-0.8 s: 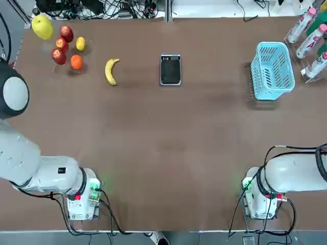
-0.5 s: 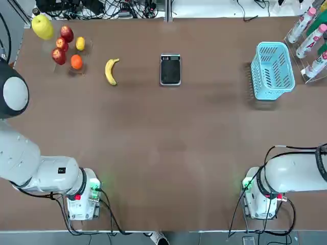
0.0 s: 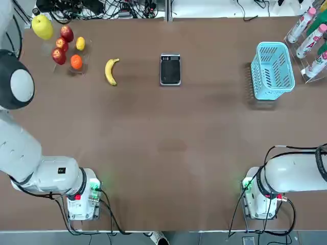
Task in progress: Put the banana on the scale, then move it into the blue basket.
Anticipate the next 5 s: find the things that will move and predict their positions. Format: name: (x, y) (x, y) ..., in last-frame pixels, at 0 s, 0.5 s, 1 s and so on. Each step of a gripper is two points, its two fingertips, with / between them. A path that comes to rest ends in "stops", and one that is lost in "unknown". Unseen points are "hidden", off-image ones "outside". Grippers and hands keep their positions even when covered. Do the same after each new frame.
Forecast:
yellow banana: (110, 71) (110, 71) (110, 71) (110, 71) (110, 69) (108, 61) (132, 44) (166, 59) (168, 64) (170, 69) (170, 69)
left gripper: (55, 15)/(71, 13) (86, 39)/(101, 36) (99, 66)/(114, 62) (104, 78)/(115, 74) (104, 74)/(113, 71) (102, 64)/(111, 61) (126, 46)/(135, 43) (159, 62)/(169, 59) (161, 67)/(172, 63) (163, 71)/(175, 67) outside
right gripper: (280, 5)/(301, 3) (280, 5)/(301, 3) (280, 6)/(301, 3) (279, 6)/(300, 4) (278, 7)/(299, 4) (278, 7)/(298, 5) (278, 8)/(298, 6) (277, 8)/(297, 6) (276, 10)/(296, 8) (275, 12)/(295, 9) (255, 13)/(273, 10)

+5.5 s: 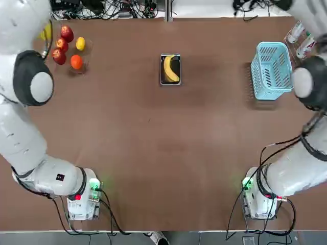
yellow banana: (170, 69) (170, 69) (170, 69) (170, 69) hidden hidden hidden (255, 35) (277, 54) (276, 67) (267, 76)
right gripper: (235, 15)/(251, 11) (185, 31)/(198, 31) (164, 51)/(177, 52) (162, 63)/(175, 64) (164, 67)/(173, 68) (188, 59)/(196, 58) (218, 47)/(225, 45) (248, 35)/(255, 32) (269, 53)/(276, 49) (270, 62)/(278, 60) (269, 45)/(282, 43)

